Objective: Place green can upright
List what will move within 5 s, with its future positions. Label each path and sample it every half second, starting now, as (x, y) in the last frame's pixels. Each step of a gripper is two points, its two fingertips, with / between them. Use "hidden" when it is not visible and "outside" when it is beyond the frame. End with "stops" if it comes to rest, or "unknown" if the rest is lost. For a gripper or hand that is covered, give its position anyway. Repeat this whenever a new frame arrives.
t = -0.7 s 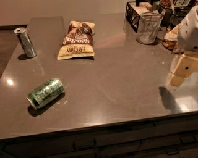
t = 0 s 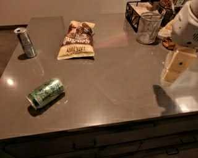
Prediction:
green soda can: (46, 94) (46, 94) (46, 94) (46, 94) (46, 94) (46, 94) (46, 94) (46, 94) (46, 94) (47, 92) (52, 86)
robot gripper: (166, 84)/(159, 36) (146, 77)/(135, 30) (126, 79)/(109, 34) (104, 86)/(82, 43) (82, 93)/(54, 52) (67, 100)/(41, 62) (58, 105)/(39, 69) (54, 109)/(38, 74) (51, 112)/(36, 78) (48, 111)/(36, 80) (50, 102)/(42, 77)

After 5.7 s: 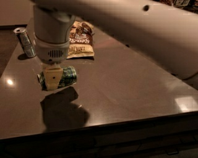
green soda can: (58, 78) (58, 71) (58, 64) (61, 59) (65, 61) (69, 62) (71, 63) (72, 65) (73, 67) (74, 67) (76, 68)
robot gripper: (52, 90)/(49, 74) (52, 79)/(52, 64) (52, 69)/(54, 54) (54, 61)/(58, 48) (58, 61)/(63, 48) (63, 62)/(67, 49) (66, 63)/(70, 50) (68, 65)/(71, 53) (69, 66)/(73, 55) (70, 67)/(74, 56) (70, 71)/(78, 54)

